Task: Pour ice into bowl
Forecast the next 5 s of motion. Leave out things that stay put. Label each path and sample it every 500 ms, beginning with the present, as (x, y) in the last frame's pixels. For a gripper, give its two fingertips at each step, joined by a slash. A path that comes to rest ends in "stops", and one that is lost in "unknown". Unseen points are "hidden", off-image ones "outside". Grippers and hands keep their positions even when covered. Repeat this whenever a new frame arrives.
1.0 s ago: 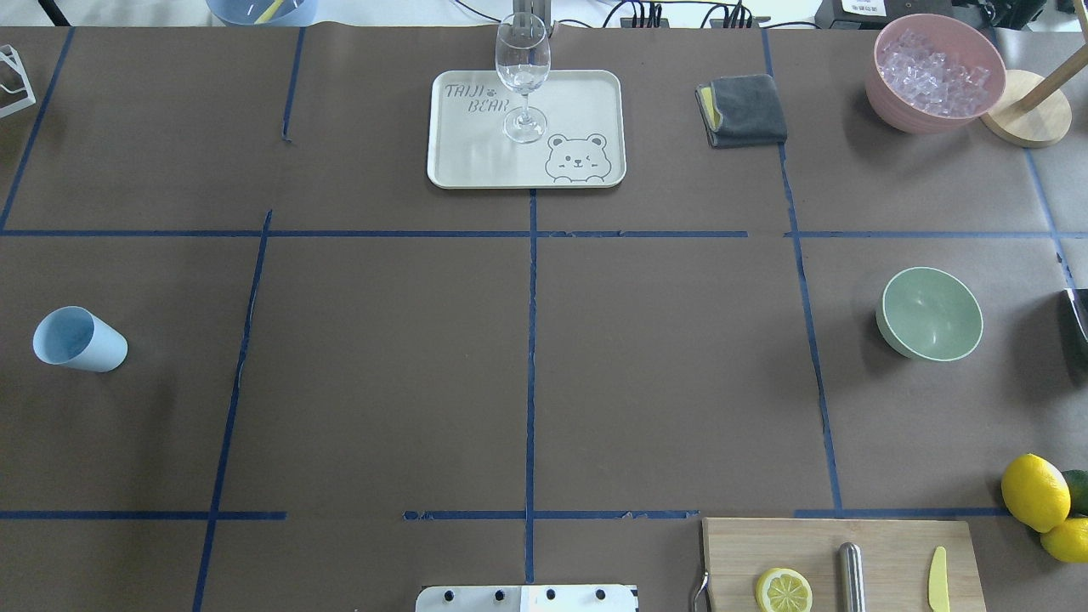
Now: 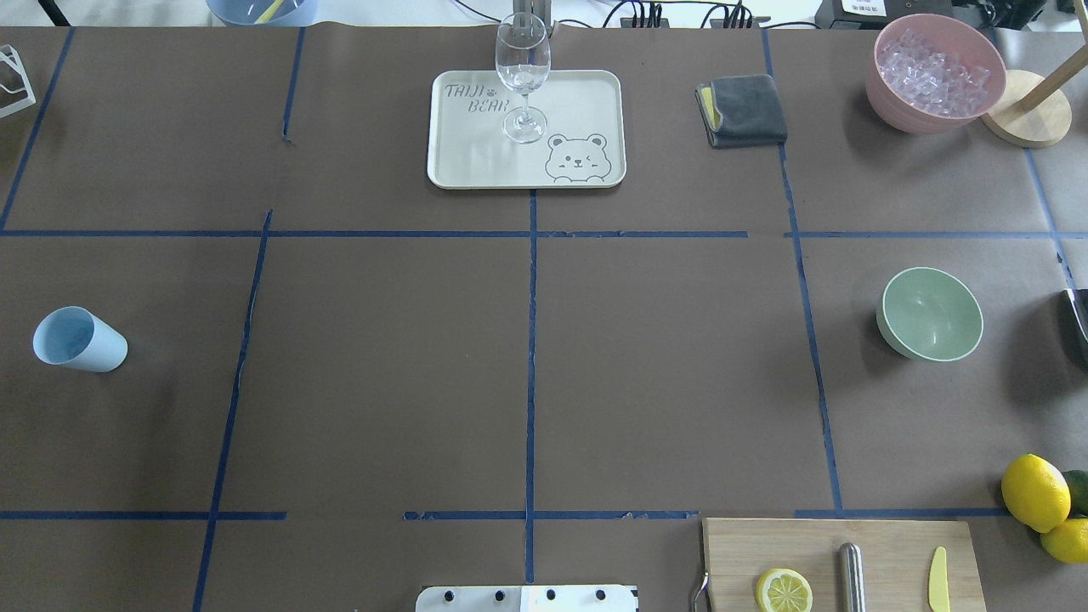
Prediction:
green bowl: (930, 315) (930, 315) (930, 315) (930, 315) (929, 315) (919, 313) (878, 292) (763, 270) (645, 280) (491, 323) (431, 336)
robot's left gripper: outside outside outside outside outside outside outside outside outside outside/(63, 348) (18, 365)/(85, 364)
robot's right gripper: outside (1072, 230)/outside (989, 268)/(1045, 276) (947, 311)/(1003, 316) (943, 319)/(981, 322) (950, 318)/(953, 318) (927, 298)/(930, 298) (827, 273)/(830, 274) (644, 320)/(647, 322) (512, 365)/(516, 367) (473, 350)/(476, 352)

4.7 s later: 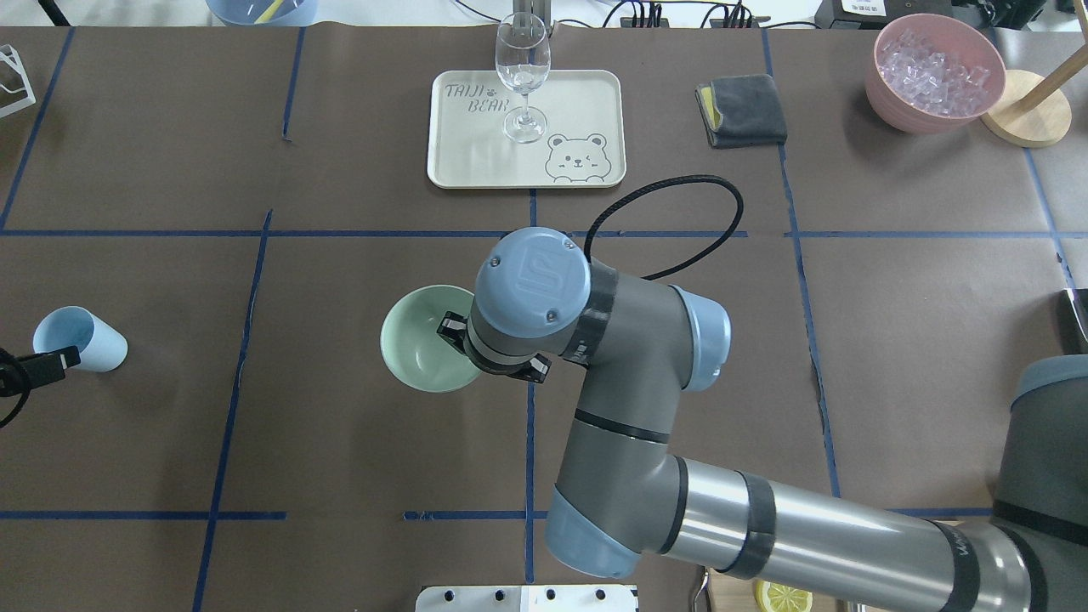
robot's left gripper: (10, 357)/(76, 355) (20, 367)/(87, 367) (21, 374)/(90, 373) (25, 387)/(95, 384) (11, 385)/(80, 378) (26, 370)/(93, 361) (28, 351)/(95, 343) (46, 348)/(112, 340) (67, 348)/(132, 340) (67, 342)/(131, 334) (54, 337)/(119, 330)
robot's right gripper: (488, 362)/(491, 364) (471, 347)/(474, 348) (448, 332)/(478, 346) (438, 278)/(502, 309) (495, 244)/(567, 267) (549, 238)/(622, 257) (559, 238)/(631, 257) stops

